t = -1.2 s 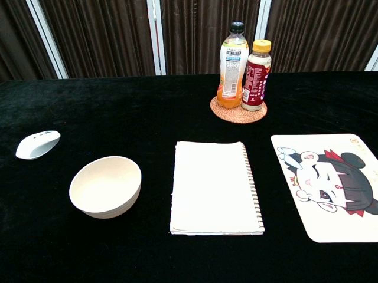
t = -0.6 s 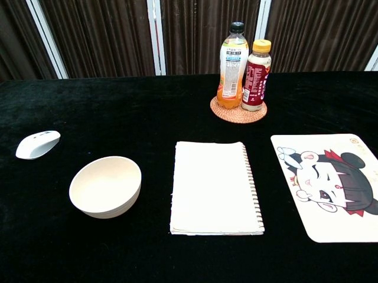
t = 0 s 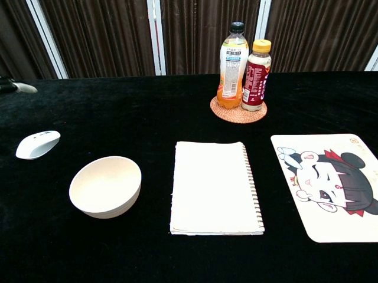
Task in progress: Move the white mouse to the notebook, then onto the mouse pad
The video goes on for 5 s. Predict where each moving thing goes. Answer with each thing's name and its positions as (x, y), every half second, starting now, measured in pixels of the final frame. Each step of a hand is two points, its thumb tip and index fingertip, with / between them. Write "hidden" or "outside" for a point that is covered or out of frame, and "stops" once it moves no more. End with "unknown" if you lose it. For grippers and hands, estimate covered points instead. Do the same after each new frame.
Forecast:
white computer mouse: (38, 145) (41, 145) (55, 146) (53, 143) (70, 127) (127, 118) (184, 139) (195, 164) (198, 169) stops
left robot hand: (0, 132)/(37, 91) (24, 143)/(63, 98) (42, 159)/(84, 116) (42, 160)/(77, 124) (63, 143)/(84, 119) (117, 133)/(143, 111) (169, 154)/(202, 137) (177, 166)/(213, 146) (169, 119)/(221, 68) (54, 61)/(81, 0) outside

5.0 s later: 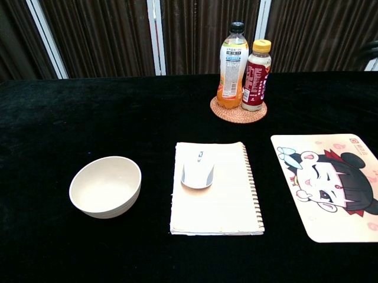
white computer mouse: (198, 169) (198, 169) (198, 169) (200, 170) (207, 171) (206, 173) (214, 162) (264, 145) (334, 157) (345, 170) (351, 171)
right robot hand: outside (281, 135)/(219, 123) (243, 150)/(185, 153) (235, 158)/(179, 164) (238, 167)/(187, 171) (225, 172)/(187, 177) (232, 161)/(193, 165) (282, 144)/(242, 147) (353, 156)/(311, 158) (365, 165)/(320, 170) (377, 157)/(326, 163)

